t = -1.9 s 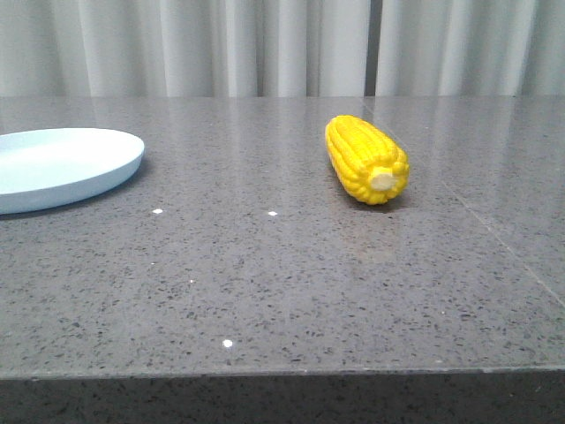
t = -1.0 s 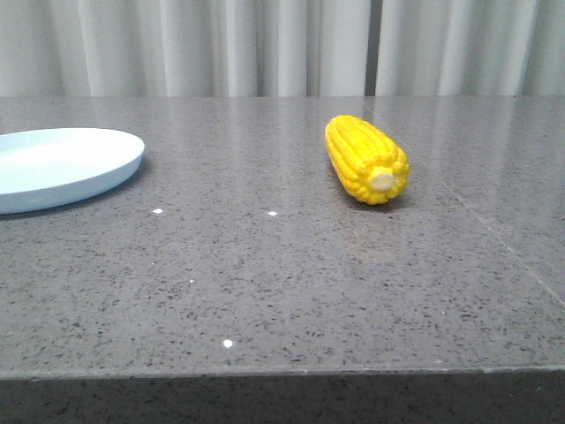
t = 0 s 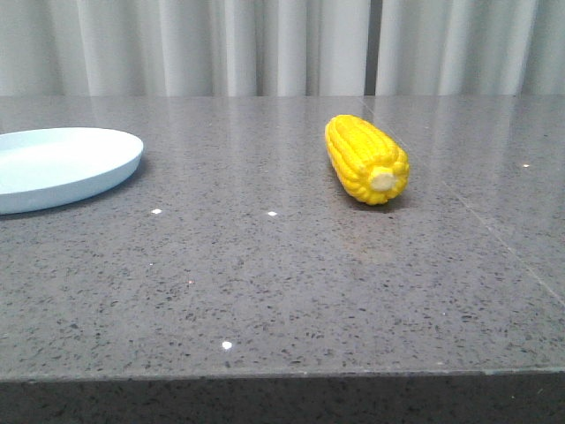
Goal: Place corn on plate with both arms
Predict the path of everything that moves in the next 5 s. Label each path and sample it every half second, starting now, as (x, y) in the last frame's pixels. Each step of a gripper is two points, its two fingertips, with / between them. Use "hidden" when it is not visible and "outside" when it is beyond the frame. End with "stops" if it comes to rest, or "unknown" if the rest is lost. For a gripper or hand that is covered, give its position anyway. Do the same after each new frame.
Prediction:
light blue plate: (32, 170) (32, 170) (32, 170) (32, 170) (32, 170) (32, 170) (26, 170) (32, 161) (111, 116) (176, 144) (204, 170)
robot's left gripper: outside outside outside outside outside outside outside outside (9, 69)/(10, 69) (113, 113)/(114, 113) (123, 136)/(130, 135)

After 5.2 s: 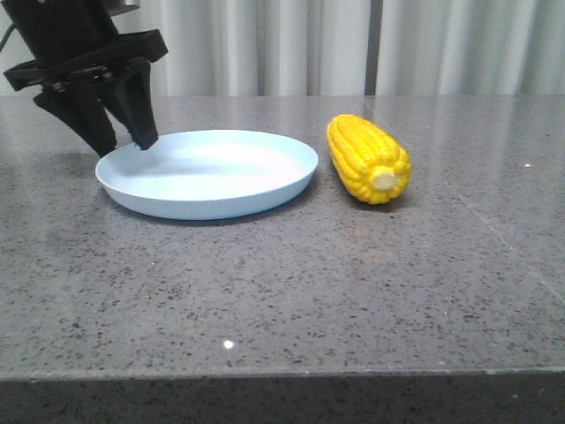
yellow corn cob: (366, 159) (366, 159) (366, 159) (366, 159) (366, 159) (366, 159) (366, 159) (366, 159) (367, 159) (370, 160) (341, 89)
robot's left gripper: (110, 138)/(142, 133) outside outside outside outside stops
robot's right gripper: outside outside outside outside outside outside outside (397, 95)/(464, 104) (344, 125)/(402, 138) (345, 137)/(384, 147) (333, 59)/(376, 65)

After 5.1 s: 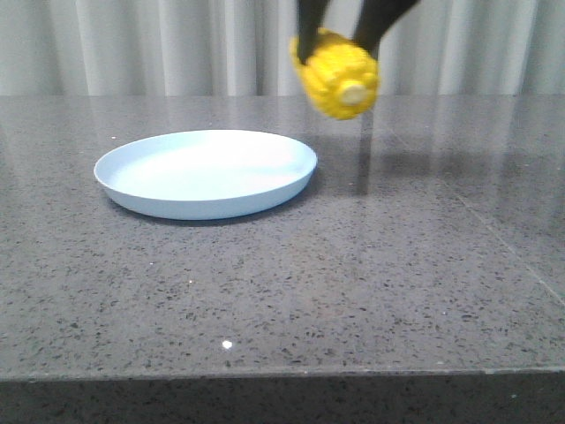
yellow corn cob: (335, 73) (256, 119) (208, 147) (215, 148) (226, 148) stops
robot's right gripper: (303, 53)/(347, 59) (189, 108)/(235, 114) (189, 123)/(235, 128) (173, 83)/(229, 94) outside outside outside outside outside stops

